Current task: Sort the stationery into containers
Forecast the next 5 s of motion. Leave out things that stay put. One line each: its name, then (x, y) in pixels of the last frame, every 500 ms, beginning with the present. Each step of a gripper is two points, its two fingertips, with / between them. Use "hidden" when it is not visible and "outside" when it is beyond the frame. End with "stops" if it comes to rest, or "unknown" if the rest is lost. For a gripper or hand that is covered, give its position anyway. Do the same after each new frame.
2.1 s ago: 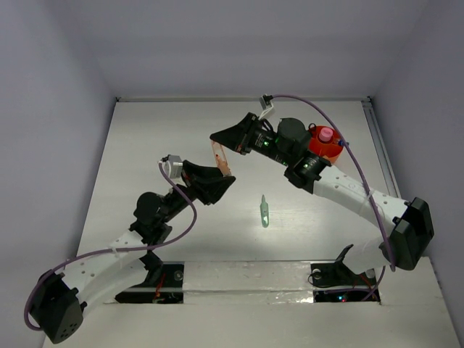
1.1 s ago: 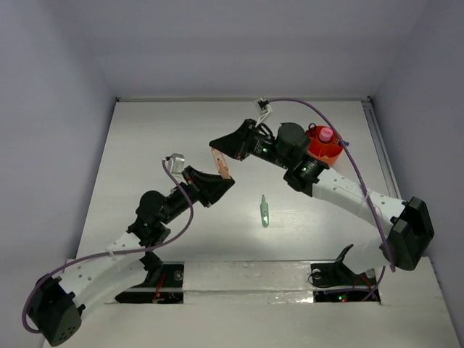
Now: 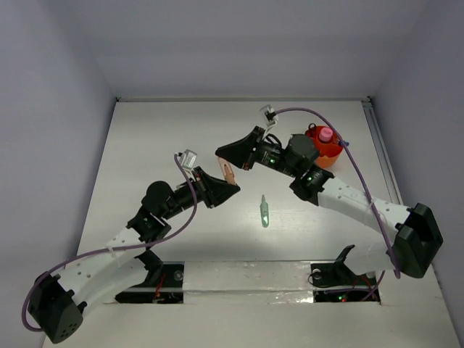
orange highlighter: (227, 172) (227, 175) (227, 180) (232, 180) (244, 170) hidden hidden hidden hidden hidden hidden
robot's left gripper: (236, 183)/(238, 185) (233, 181)/(235, 182) (232, 186)/(234, 187) (229, 187)/(231, 188) (208, 169)/(221, 180) (182, 164)/(206, 175) (177, 164)/(203, 174) (177, 164)/(202, 173) (177, 164)/(202, 173) (182, 164)/(206, 173) (190, 166)/(212, 172)
robot's right gripper: (216, 153)/(216, 152) (219, 163)/(219, 161) (222, 169)/(222, 168) (229, 172)/(230, 170) (256, 142)/(257, 142) (328, 121)/(330, 122) (313, 122)/(315, 122) (310, 127)/(312, 127) (304, 128)/(325, 129) (263, 199)/(273, 197) (258, 225)/(271, 223)

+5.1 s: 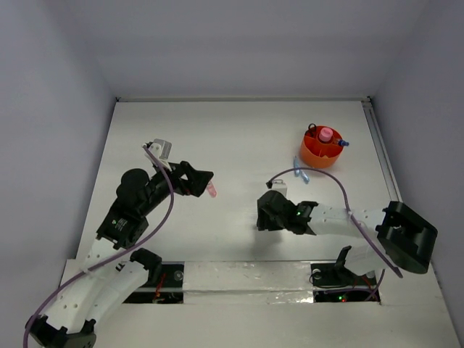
green highlighter: hidden hidden (253, 198) (245, 194) (246, 195) (246, 193) (246, 176) (240, 177) (239, 182) (240, 181) (240, 178)
robot's left gripper: (190, 166)/(213, 172) (197, 173)/(215, 177) (222, 185)/(231, 186) (236, 190)/(241, 190) (240, 188)/(242, 188) (232, 183)/(245, 186) (222, 188)/(233, 192) (225, 181)/(237, 187) (227, 176)/(235, 181) (233, 179)/(235, 180) (236, 185)/(238, 187)
robot's right gripper: (258, 223)/(270, 222) (263, 221)/(268, 221) (255, 208)/(259, 207) (244, 205)/(248, 203) (243, 206)/(247, 204) (249, 211)/(253, 209) (253, 190)/(257, 189) (244, 189)/(247, 188) (243, 193)/(246, 192) (244, 191)/(246, 190) (251, 170)/(254, 169)

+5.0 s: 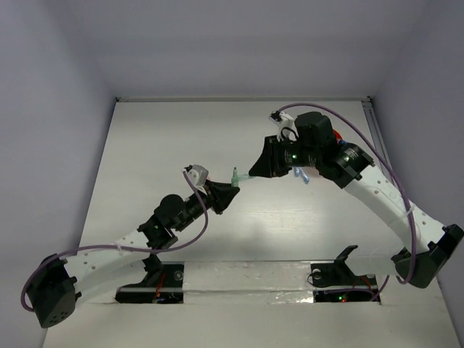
green highlighter: (240, 178) (245, 191) (246, 178) (247, 175) (247, 175) (245, 178) (242, 182) (243, 181) (242, 180) (243, 180) (240, 181)
robot's left gripper: (236, 185)/(238, 187) (242, 195)/(244, 197) (245, 178)/(248, 180) (244, 178)/(247, 179) (243, 177)/(246, 178) (243, 180)/(245, 182) (241, 191)/(244, 192) (243, 193)/(246, 196) (241, 191)/(244, 193) (243, 187)/(246, 189) (239, 191)/(242, 193)
robot's right gripper: (251, 170)/(254, 169) (252, 155)/(252, 155) (244, 196)/(260, 186) (247, 193)/(258, 187) (251, 190)/(254, 188) (255, 179)/(259, 177) (246, 167)/(250, 165) (243, 167)/(247, 165) (242, 166)/(246, 164) (243, 174)/(246, 172) (238, 182)/(241, 180)

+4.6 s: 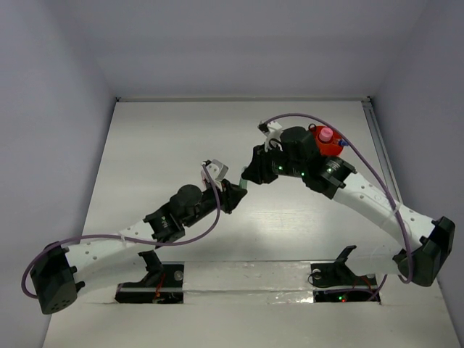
green highlighter: (244, 180) (239, 181) (238, 178) (242, 167) hidden hidden hidden hidden (248, 169) hidden (244, 169)
robot's left gripper: (243, 187)/(246, 189) (238, 191)/(241, 192) (236, 188)/(239, 190) (244, 177)/(247, 178) (246, 176)/(249, 177) (248, 177)/(250, 179) (247, 179)/(250, 181) (243, 173)/(246, 175) (248, 179)/(250, 180) (246, 177)/(249, 178) (243, 174)/(246, 175)
robot's right gripper: (243, 174)/(246, 172) (237, 182)/(241, 180) (235, 180)/(238, 179) (242, 174)/(251, 171) (233, 161)/(247, 155) (234, 164)/(239, 162) (235, 168)/(240, 167) (233, 160)/(248, 160) (228, 152)/(244, 148) (236, 160)/(241, 159) (235, 161)/(239, 160)

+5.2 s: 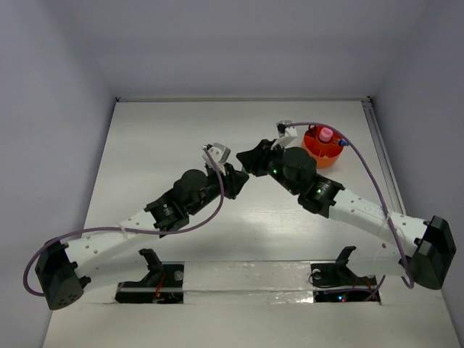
green highlighter: (244, 169) (278, 136) hidden hidden hidden hidden (307, 140) stops
pink highlighter: hidden hidden (209, 185) (209, 185) (209, 185) (209, 185) (209, 185) hidden hidden (215, 185) (222, 180)
robot's left gripper: (244, 173)/(247, 174) (230, 177)/(247, 187) (226, 181)/(244, 191) (225, 180)/(243, 191) (225, 180)/(243, 190) (223, 179)/(241, 188) (208, 169)/(228, 173) (187, 165)/(201, 164) (187, 174)/(201, 173) (188, 179)/(201, 176) (207, 176)/(217, 174)
robot's right gripper: (237, 155)/(242, 155) (276, 118)/(281, 119) (312, 128)/(317, 129) (309, 127)/(315, 127) (309, 128)/(315, 128) (306, 126)/(323, 126) (250, 153)/(253, 152) (206, 190)/(217, 183) (209, 197)/(219, 191) (216, 192)/(220, 190) (227, 188)/(231, 186)

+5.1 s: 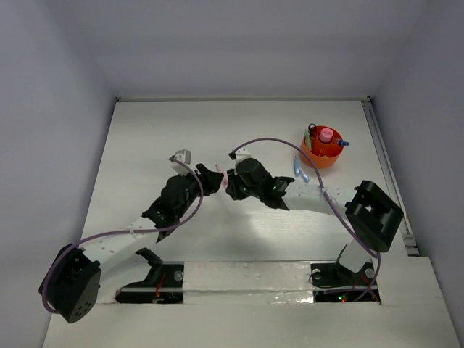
pink highlighter: (223, 178) (224, 179) (225, 181) (225, 184) (231, 165) (224, 169) (223, 174) (222, 172) (222, 171) (229, 175) (235, 177)
robot's left gripper: (212, 175)/(221, 173) (214, 173)/(221, 172) (217, 172)/(224, 171) (218, 170)/(225, 169) (206, 172)/(217, 173) (209, 174)/(221, 178) (212, 172)/(218, 174) (217, 175)/(220, 176) (219, 176)/(222, 178) (228, 185)/(231, 186) (231, 176)/(234, 177)
robot's right gripper: (227, 189)/(231, 188) (228, 189)/(231, 187) (227, 191)/(230, 190) (228, 194)/(231, 193) (236, 176)/(239, 174) (230, 183)/(233, 181) (229, 185)/(232, 184) (231, 183)/(233, 182) (234, 169)/(236, 168) (237, 144)/(237, 144) (234, 155)/(250, 149)

